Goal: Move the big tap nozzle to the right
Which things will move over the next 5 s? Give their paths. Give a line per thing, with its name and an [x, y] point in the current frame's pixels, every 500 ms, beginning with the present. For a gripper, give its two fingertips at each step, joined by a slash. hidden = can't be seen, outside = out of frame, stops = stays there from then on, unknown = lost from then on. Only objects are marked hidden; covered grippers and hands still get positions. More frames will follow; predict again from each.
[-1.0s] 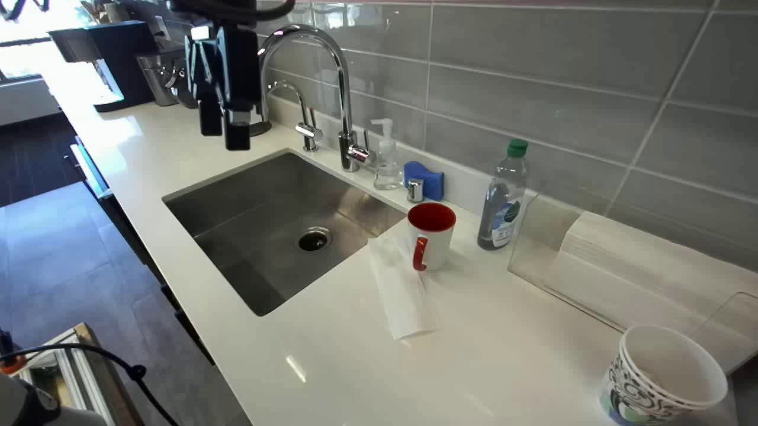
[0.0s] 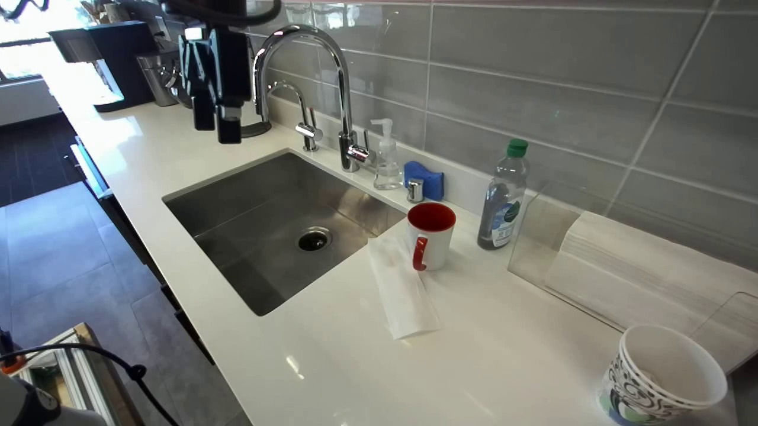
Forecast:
large chrome gooseneck tap spout: [303, 71] [303, 71] [303, 71] [303, 71] [303, 71] [303, 71] [303, 71] [303, 71] [305, 71] [312, 72] [324, 75]
gripper: [231, 143]/[209, 131] [190, 113]/[181, 100] [204, 86]/[191, 76] [207, 86]/[195, 75] [228, 81]/[211, 74] [252, 72]/[229, 64] [262, 71]/[242, 65] [266, 73]/[254, 70] [268, 73]/[261, 70] [283, 76]/[276, 74] [333, 63]/[323, 60]

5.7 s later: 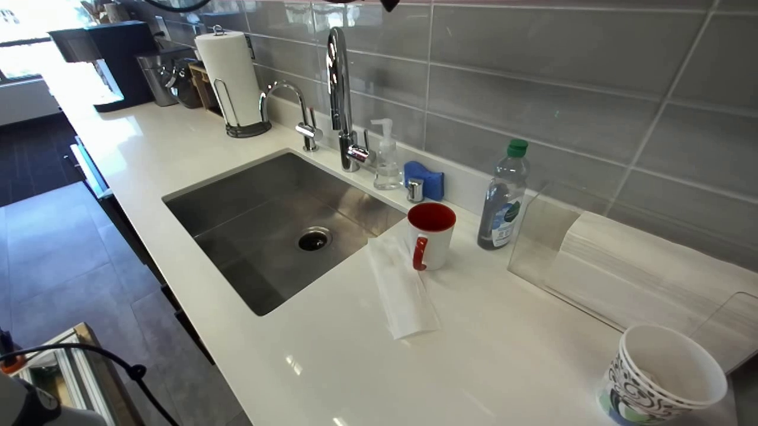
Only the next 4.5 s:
large chrome gooseneck tap spout: [339, 78] [339, 78] [339, 78] [339, 78] [344, 78] [355, 77] [362, 76] stops
gripper: [395, 4]/outside [299, 60]/[293, 47] [295, 90]/[295, 78] [321, 95]/[321, 94] [335, 94]/[335, 94] [354, 90]/[354, 89] [372, 96]/[372, 96] [331, 118]/[331, 118] [255, 124]/[255, 119] [211, 76]/[203, 65]

